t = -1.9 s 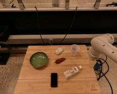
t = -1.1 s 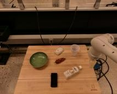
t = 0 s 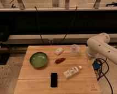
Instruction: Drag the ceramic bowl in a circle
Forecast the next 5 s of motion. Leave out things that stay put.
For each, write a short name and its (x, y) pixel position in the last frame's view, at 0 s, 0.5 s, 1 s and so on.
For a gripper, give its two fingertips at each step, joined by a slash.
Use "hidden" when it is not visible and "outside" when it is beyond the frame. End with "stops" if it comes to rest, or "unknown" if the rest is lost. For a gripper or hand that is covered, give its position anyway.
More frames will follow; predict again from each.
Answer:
robot's right gripper: (88, 67)/(84, 54) (80, 65)/(76, 52) (74, 63)/(68, 51) (70, 62)/(63, 51) (65, 62)/(58, 52) (61, 63)/(53, 55) (58, 65)/(49, 57) (57, 67)/(47, 60) (56, 67)/(46, 61) (55, 68)/(45, 62) (54, 68)/(45, 64)

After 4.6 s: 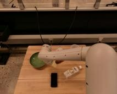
green ceramic bowl: (39, 60) (39, 60) (39, 60) (40, 60) (40, 61) (41, 62) (42, 63) (41, 64) stops
robot's right gripper: (55, 68)/(45, 63) (53, 68)/(45, 64) (54, 68)/(43, 64) (53, 68)/(45, 65) (53, 68)/(45, 66) (52, 68)/(45, 66) (51, 67)/(49, 67) (50, 67)/(49, 67) (51, 66)/(50, 66) stops

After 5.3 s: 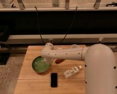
robot's right gripper: (51, 65)/(50, 65) (50, 65)/(50, 65) (50, 64)/(50, 65) (50, 64)/(49, 64) (50, 63)/(49, 64) (50, 63)/(49, 63) (50, 62)/(49, 62) (50, 62)/(49, 62) (49, 61)/(49, 62) stops

